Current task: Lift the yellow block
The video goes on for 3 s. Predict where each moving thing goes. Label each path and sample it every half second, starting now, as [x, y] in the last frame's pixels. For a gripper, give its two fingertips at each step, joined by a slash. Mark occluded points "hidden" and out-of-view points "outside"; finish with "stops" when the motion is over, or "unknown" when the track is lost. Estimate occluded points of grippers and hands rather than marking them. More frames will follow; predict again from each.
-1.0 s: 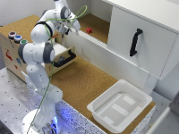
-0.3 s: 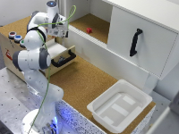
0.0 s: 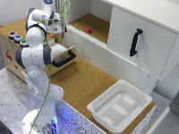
gripper: [54, 29]/[44, 30] [43, 27]/[35, 30] [41, 27]/[34, 31] [43, 27]/[36, 31] [44, 28]/[37, 32] [43, 30]/[38, 32] [40, 30]/[38, 31]

